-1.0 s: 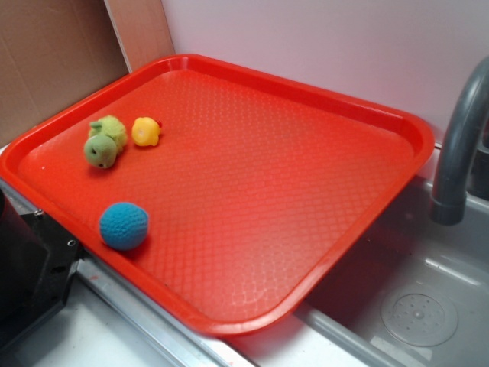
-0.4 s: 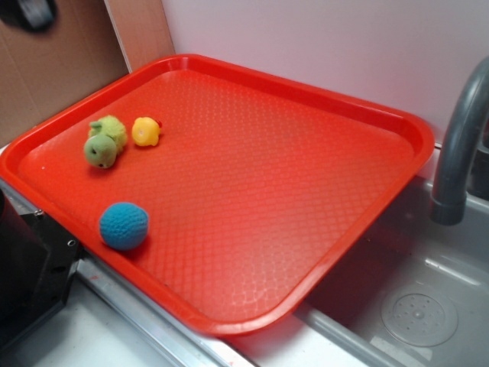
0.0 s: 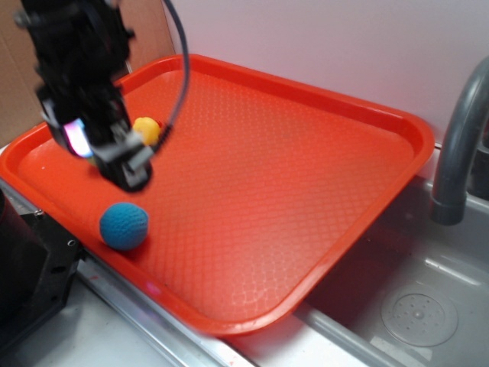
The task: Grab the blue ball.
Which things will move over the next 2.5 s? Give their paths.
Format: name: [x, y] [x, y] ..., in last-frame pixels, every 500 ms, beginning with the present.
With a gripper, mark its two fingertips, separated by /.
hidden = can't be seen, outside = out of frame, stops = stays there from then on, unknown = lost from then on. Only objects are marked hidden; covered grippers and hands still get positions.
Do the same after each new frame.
blue crocheted ball: [124, 226] [122, 226] [115, 225] [110, 177] [101, 95] [86, 39]
robot's right gripper: [88, 148]/[128, 173] [121, 191]/[159, 218] [102, 218]/[134, 248] [104, 217]/[124, 239] [100, 100]/[117, 114] [81, 31]/[100, 40]

